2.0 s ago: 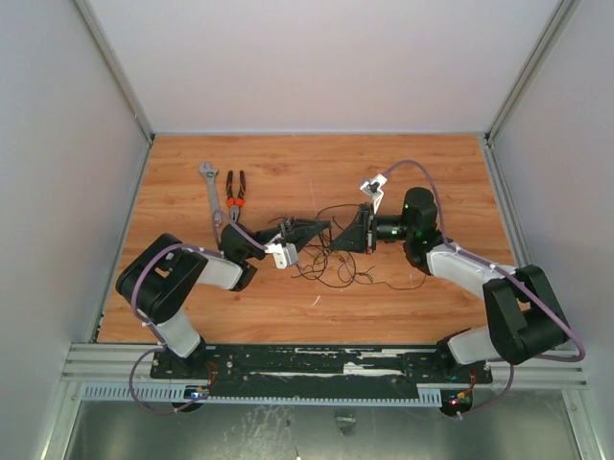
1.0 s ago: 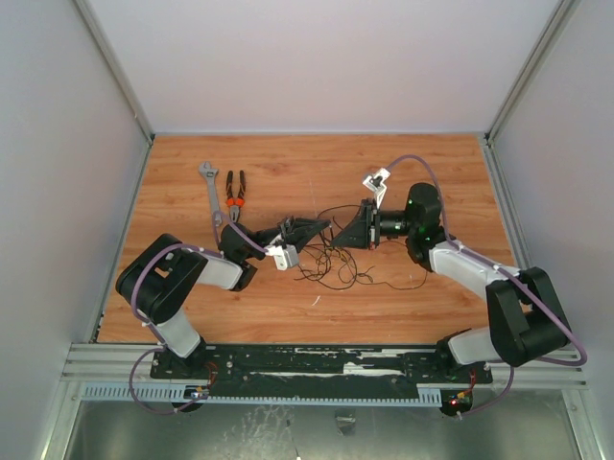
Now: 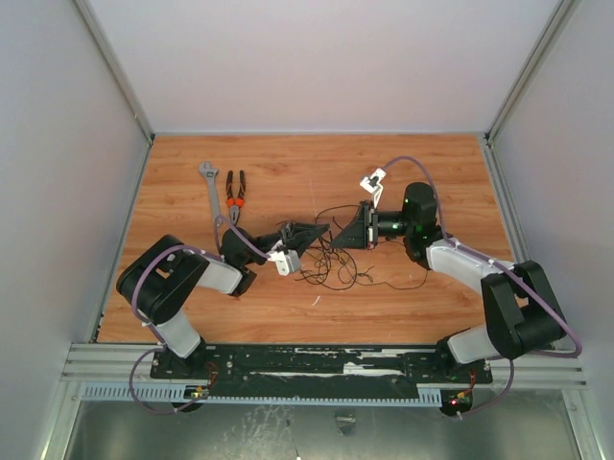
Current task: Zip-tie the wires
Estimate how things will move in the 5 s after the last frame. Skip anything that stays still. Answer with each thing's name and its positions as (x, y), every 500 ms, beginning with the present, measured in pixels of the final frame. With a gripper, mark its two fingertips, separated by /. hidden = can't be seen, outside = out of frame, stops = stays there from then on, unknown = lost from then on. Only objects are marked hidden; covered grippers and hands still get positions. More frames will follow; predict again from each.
right gripper: (331, 243)/(332, 246) (330, 243)/(331, 246) (331, 238)/(332, 241) (335, 247)/(336, 250) (337, 249)/(338, 252) (335, 250)/(336, 253) (332, 258)/(333, 261) (330, 253)/(331, 256) stops

